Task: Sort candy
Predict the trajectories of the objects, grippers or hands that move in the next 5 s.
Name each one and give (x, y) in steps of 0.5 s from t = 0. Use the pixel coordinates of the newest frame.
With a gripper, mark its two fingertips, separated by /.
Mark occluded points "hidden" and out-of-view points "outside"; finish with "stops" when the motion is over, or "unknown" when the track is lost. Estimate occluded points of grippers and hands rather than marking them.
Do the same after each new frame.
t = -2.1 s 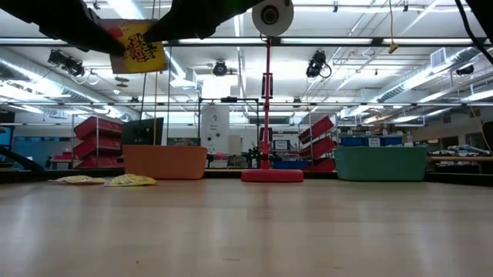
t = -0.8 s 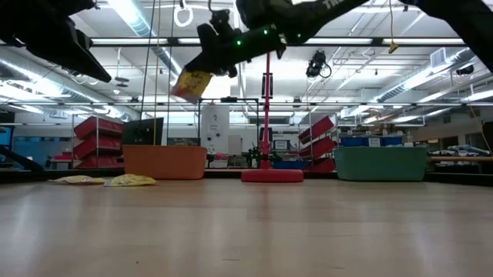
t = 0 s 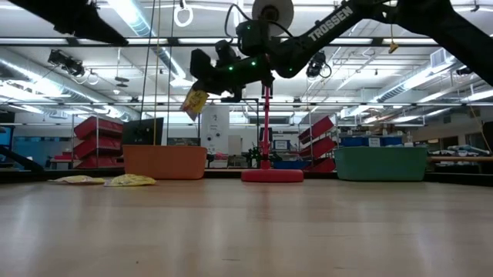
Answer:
yellow candy packet: (194, 103) (190, 115) (191, 129) (188, 136) hidden hidden hidden hidden hidden hidden hidden
robot's left gripper: (125, 46)/(127, 46) (124, 29)/(129, 29) (125, 29)/(129, 30) (125, 30)/(129, 30) (125, 30)/(129, 30) (121, 48)/(120, 44) (120, 72)/(120, 68) (130, 122)/(132, 122) (144, 162)/(147, 166) (144, 171)/(147, 176) (142, 183)/(143, 188)
robot's right gripper: (193, 85)/(193, 85) (187, 94)/(187, 94) (189, 111)/(189, 111) (190, 119)/(191, 119) (189, 121)/(194, 123) (174, 108)/(179, 110) (201, 68)/(202, 68) outside outside outside outside

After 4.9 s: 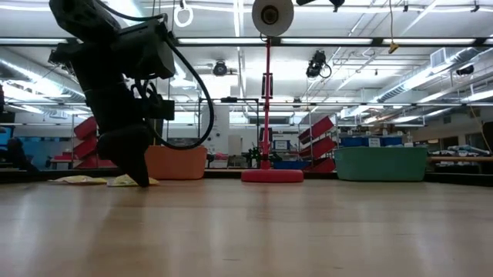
yellow candy packet: (132, 181) (134, 177) (148, 117) hidden (177, 3) (174, 33) (170, 84) (165, 134) hidden hidden hidden
robot's left gripper: (142, 182)/(143, 189) (143, 183)/(143, 183) (153, 127)/(153, 127) (166, 9)/(166, 9) outside (179, 36)/(179, 36) (169, 113)/(169, 113) (176, 128)/(176, 128) (179, 143)/(179, 143) (179, 147)/(182, 147) (151, 117)/(153, 114)
robot's right gripper: outside/(300, 0) outside outside outside outside outside outside outside outside outside outside

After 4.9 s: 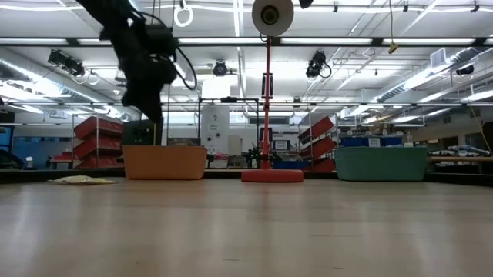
yellow candy packet: (81, 180) (81, 180) (81, 180) (81, 180) (81, 180) (81, 180) (82, 180) (89, 180) (124, 168) (155, 174) (163, 184)
robot's left gripper: (160, 125)/(163, 123) (137, 81)/(138, 76) (113, 92)/(114, 90) (97, 142)/(101, 142) (90, 157)/(96, 158) (89, 170)/(97, 174) (89, 177)/(96, 182) (93, 180)/(94, 180) (120, 158)/(120, 158) (151, 96)/(151, 96) (159, 108)/(159, 108)
robot's right gripper: outside outside (263, 20)/(263, 21) (262, 18)/(262, 19) (260, 13)/(260, 15) (260, 13)/(260, 15) (260, 13)/(260, 15) stops

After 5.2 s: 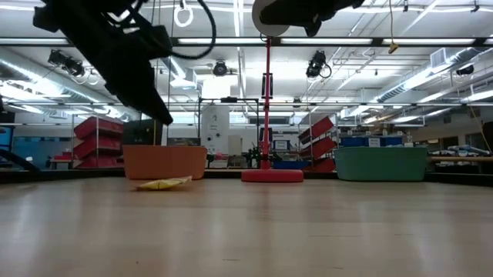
yellow candy packet: (163, 184) (163, 184) (168, 184) (171, 182) (177, 176) (184, 163) (191, 124) (198, 86) (181, 87) (163, 119) (153, 142)
robot's left gripper: (170, 120)/(170, 119) (173, 155)/(174, 156) (176, 183)/(177, 185) (176, 189)/(177, 190) (178, 183)/(178, 183) (191, 149)/(191, 149) (214, 121)/(214, 121) (210, 75)/(210, 75) (179, 73)/(179, 73) (160, 105)/(160, 105) (154, 132)/(154, 132)
robot's right gripper: (262, 18)/(262, 19) (263, 20)/(263, 22) (266, 28)/(266, 29) (266, 27)/(266, 29) (272, 46)/(272, 47) (280, 71)/(280, 72) (257, 81)/(257, 82) (246, 81)/(248, 82) stops

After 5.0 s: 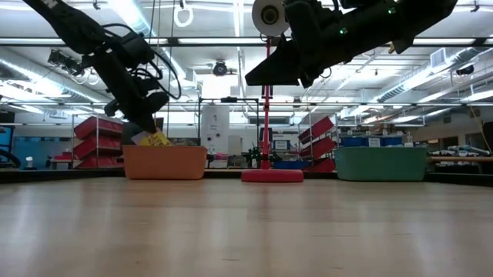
robot's left gripper: (154, 132)/(154, 132) (150, 132)/(154, 132) (148, 132)/(155, 132) (163, 110)/(166, 107) (158, 83)/(157, 75) (122, 82)/(122, 82) (9, 42)/(9, 42) outside outside outside outside
robot's right gripper: (246, 81)/(248, 82) (246, 81)/(248, 82) (246, 81)/(248, 82) (246, 84)/(248, 85) (247, 84)/(248, 86) (246, 86)/(247, 87) (234, 71)/(234, 71) stops

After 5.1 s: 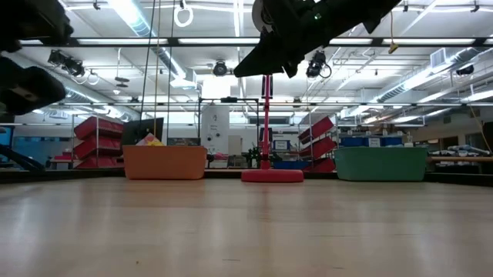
gray-green plastic basket with handles: hidden (27, 158) (36, 158) (47, 159) (58, 160) (70, 157) (82, 154) (94, 150) (142, 141) (189, 140) (218, 142)
robot's left gripper: outside (73, 138)/(73, 138) (144, 119)/(144, 119) (113, 60)/(113, 60) outside outside outside outside (51, 103)/(51, 103) (95, 115)/(95, 115) (143, 124)/(143, 124)
robot's right gripper: (236, 73)/(236, 73) (251, 85)/(251, 85) (288, 45)/(288, 45) (299, 41)/(299, 41) (300, 40)/(300, 40) (301, 37)/(301, 37) (301, 35)/(301, 35) (302, 29)/(302, 29) (304, 22)/(304, 22) (309, 12)/(309, 12) outside

